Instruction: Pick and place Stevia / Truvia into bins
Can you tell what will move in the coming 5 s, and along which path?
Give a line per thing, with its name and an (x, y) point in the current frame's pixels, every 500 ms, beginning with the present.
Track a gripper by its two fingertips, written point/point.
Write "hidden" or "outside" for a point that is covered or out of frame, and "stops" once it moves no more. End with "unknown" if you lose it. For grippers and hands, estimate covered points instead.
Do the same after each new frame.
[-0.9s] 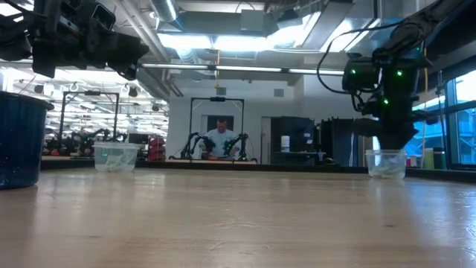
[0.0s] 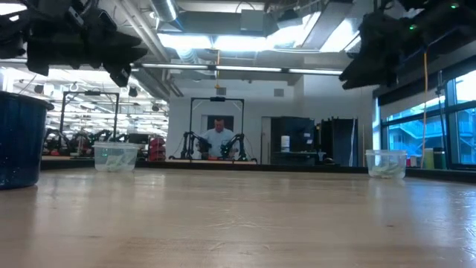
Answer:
robot's left gripper: (145, 50)/(140, 42) (137, 42)/(134, 34) (128, 52)/(127, 45) (127, 65)/(129, 59) (129, 82)/(131, 78) (129, 88)/(131, 84) stops
robot's right gripper: (338, 82)/(342, 89) (359, 79)/(359, 88) (374, 64)/(368, 75) (389, 55)/(377, 68) (389, 57)/(377, 68) (390, 58)/(377, 69) (378, 59)/(370, 68) (367, 76)/(364, 82) stops

